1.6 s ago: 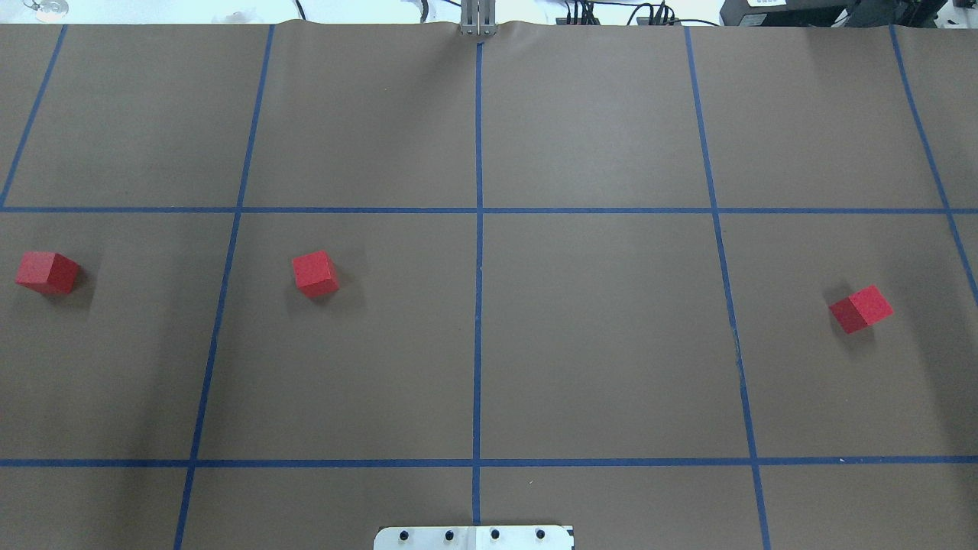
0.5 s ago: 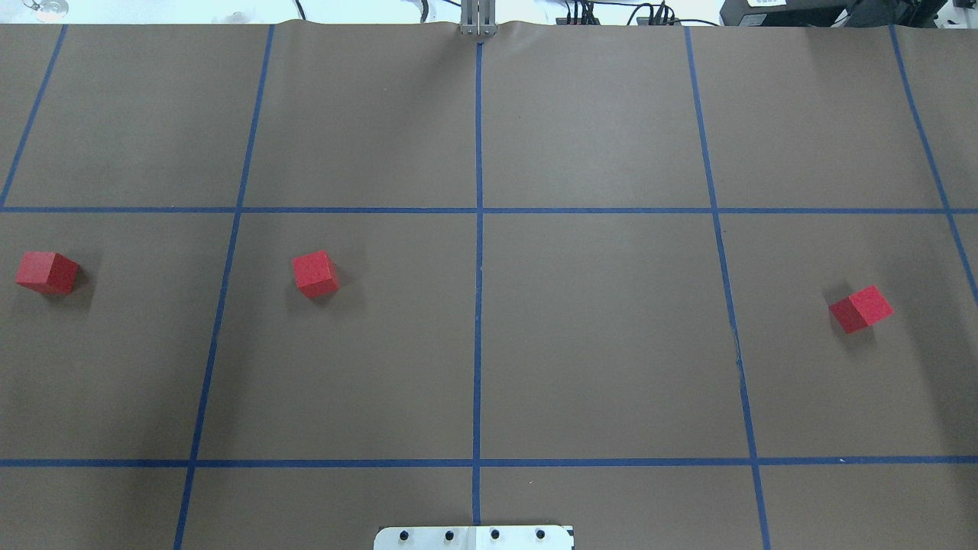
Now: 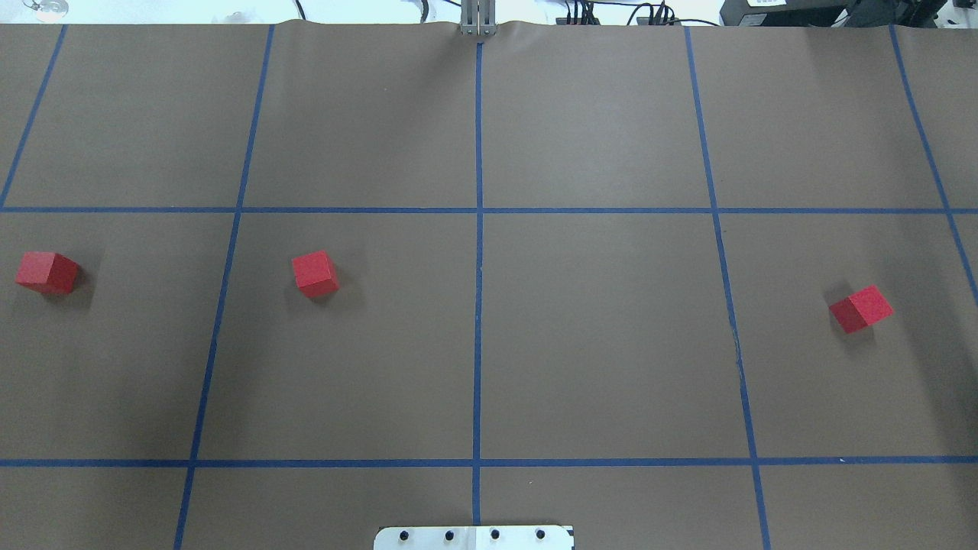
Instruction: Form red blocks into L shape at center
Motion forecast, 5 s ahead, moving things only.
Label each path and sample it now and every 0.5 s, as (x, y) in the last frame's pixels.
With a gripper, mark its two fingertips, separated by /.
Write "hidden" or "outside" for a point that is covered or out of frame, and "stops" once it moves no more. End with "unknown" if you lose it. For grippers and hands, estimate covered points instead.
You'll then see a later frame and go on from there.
red block: (860, 309) (860, 309) (860, 309) (860, 309) (860, 309) (860, 309) (860, 310) (839, 296) (794, 268) (691, 238) (602, 257)
robot's right gripper: outside outside (945, 218)/outside (875, 259)/(923, 246) (862, 297)/(912, 284) (853, 307)/(903, 292) (844, 313)/(890, 295) (846, 307)/(873, 295) (789, 259)/(817, 248) (682, 225)/(714, 218) (571, 247)/(606, 246)

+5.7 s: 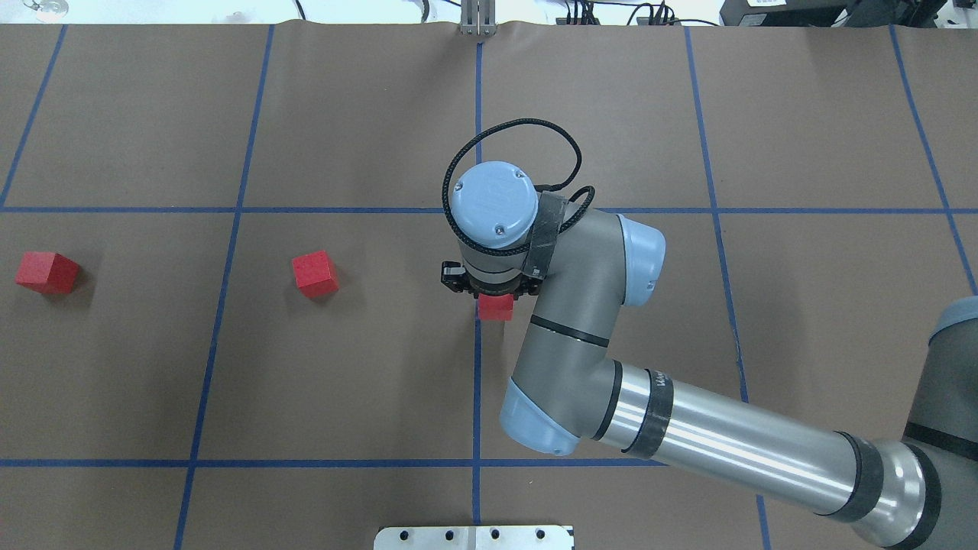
red block: (495, 301) (480, 303) (475, 307) stops
robot's left gripper: outside outside outside outside outside outside outside outside outside (106, 171)/(155, 180) (223, 234)/(276, 231)
robot's right gripper: (482, 291)/(516, 292) (461, 293)/(495, 295) (464, 299)/(497, 301) (462, 304)/(495, 304) (462, 306)/(494, 306) (462, 306)/(495, 306) (450, 303)/(508, 304) (481, 254)/(539, 256) (621, 157)/(680, 153) (805, 129)/(864, 119) (959, 155)/outside

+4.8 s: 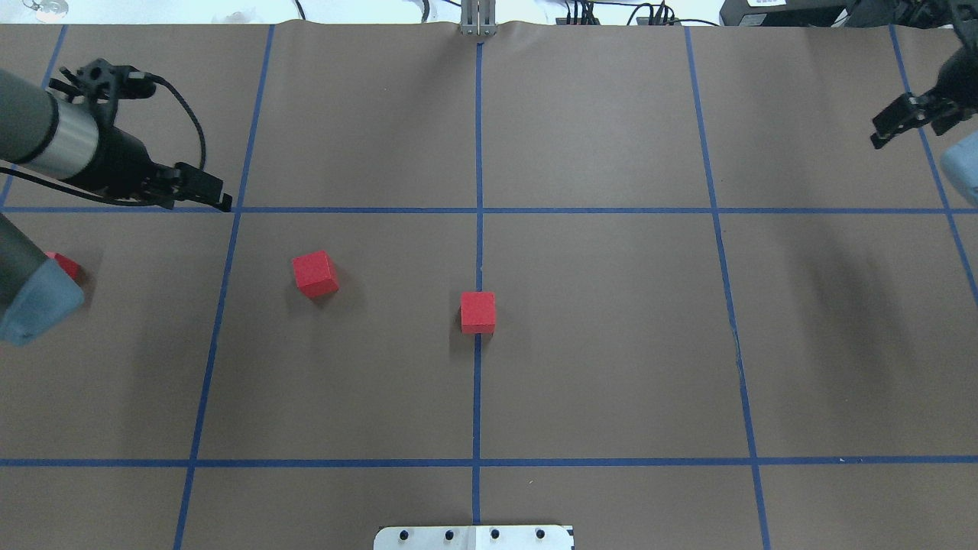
red block: (315, 275) (315, 275) (315, 275) (315, 275) (325, 269) (380, 245) (451, 232) (471, 247) (474, 256) (477, 262) (479, 266)
robot's left gripper: (201, 216)/(254, 217) (253, 254)/(308, 245) (284, 270)/(341, 260) (292, 282)/(346, 273) (309, 280)/(342, 277) (362, 250)/(395, 250) (444, 234)/(477, 237) (461, 254)/(493, 259) (463, 260)/(496, 265) (467, 269)/(500, 272) (465, 272)/(498, 275)
robot's right gripper: (918, 147)/(976, 132) outside outside outside outside outside stops

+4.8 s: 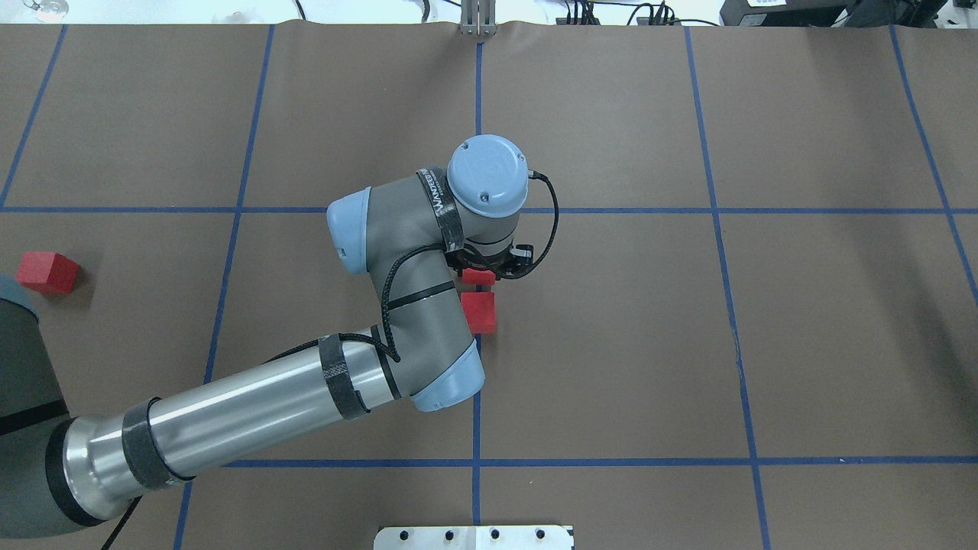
robot's left gripper: (466, 271)/(499, 274) (465, 272)/(498, 275) (464, 273)/(497, 276) (465, 276)/(498, 278) (462, 279)/(495, 281) (464, 282)/(497, 283) (467, 288)/(500, 289) stops

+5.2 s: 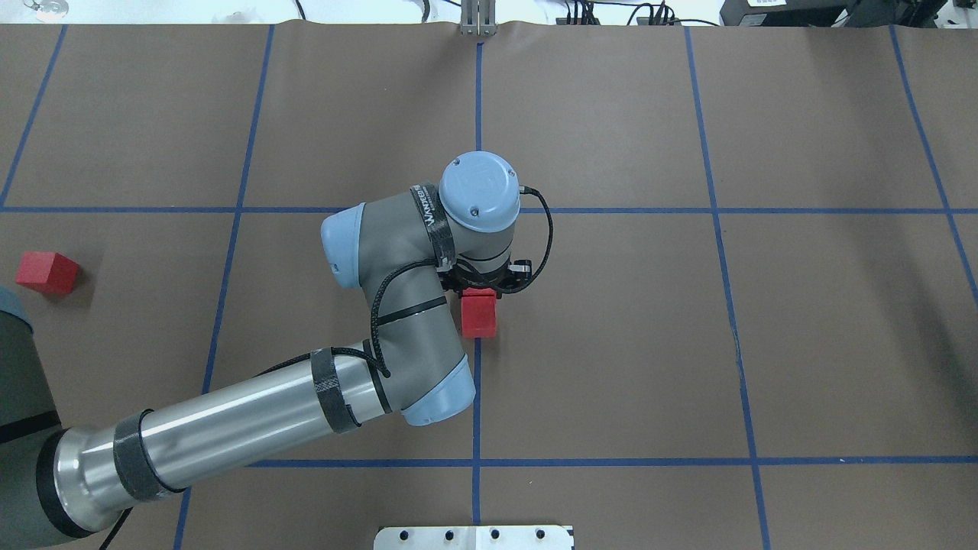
robot's left gripper: (467, 292)/(500, 293) (463, 292)/(503, 293) (458, 288)/(514, 290) (357, 275)/(415, 285) (165, 236)/(220, 256) (12, 231)/(72, 245) (1, 251)/(56, 261) (4, 256)/(58, 261) (9, 255)/(63, 261) (18, 260)/(70, 267) (28, 269)/(78, 277)

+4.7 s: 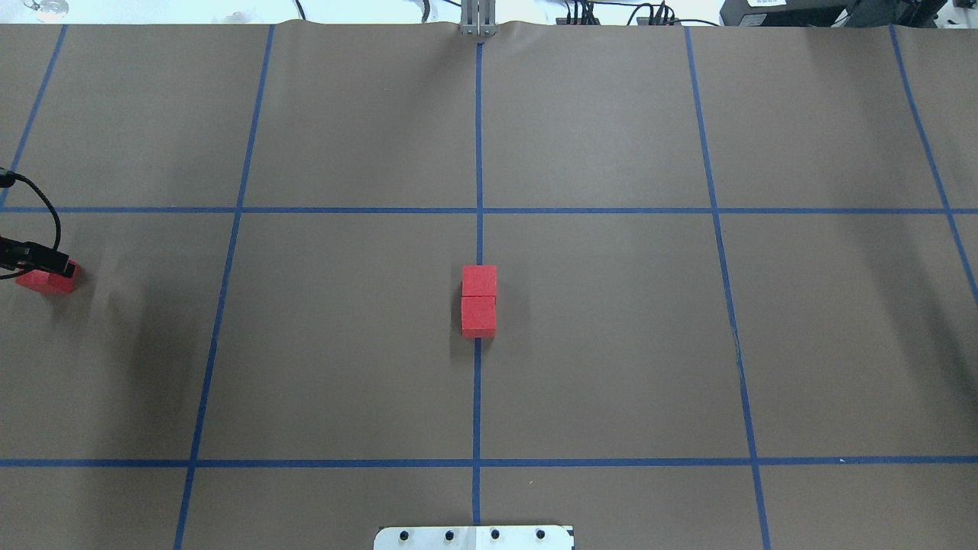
red block: (47, 272) (48, 273) (49, 273) (60, 264) (78, 248) (174, 191) (271, 206) (358, 247) (391, 247) (404, 250) (432, 260)
robot's left gripper: (25, 265)/(76, 273) (28, 271)/(76, 279) (28, 274)/(72, 280) (34, 275)/(68, 280) (66, 247)/(93, 256) (165, 185)/(187, 201) (276, 198)/(295, 219) (358, 244)/(375, 264) (377, 233)/(385, 260) (398, 235)/(400, 265) (430, 248)/(432, 278)

